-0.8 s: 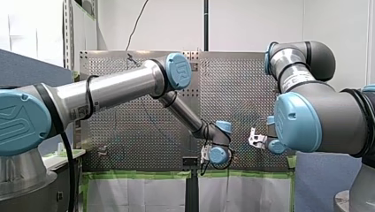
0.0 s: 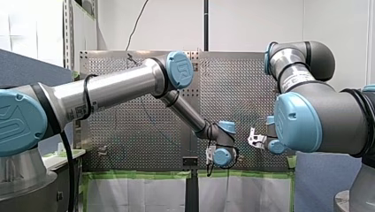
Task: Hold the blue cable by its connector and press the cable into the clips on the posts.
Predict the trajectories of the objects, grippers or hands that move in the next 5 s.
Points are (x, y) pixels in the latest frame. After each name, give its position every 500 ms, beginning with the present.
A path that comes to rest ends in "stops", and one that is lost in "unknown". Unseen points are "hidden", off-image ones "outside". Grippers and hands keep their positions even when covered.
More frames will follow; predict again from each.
blue cable with connector: (161, 130) (161, 131) (162, 132) (162, 132) (160, 132) (159, 132) (159, 132) (159, 132) (160, 129) (163, 124) (167, 119)
robot's left gripper: (235, 152) (235, 153) (234, 156) (238, 154) (229, 143) (221, 138) (215, 131) (208, 123) (200, 117) (198, 109) (192, 101)
robot's right gripper: (260, 139) (260, 139) (259, 139) (259, 139) (258, 139) (256, 139) (256, 139) (255, 139) (250, 130) (250, 123) (249, 116)

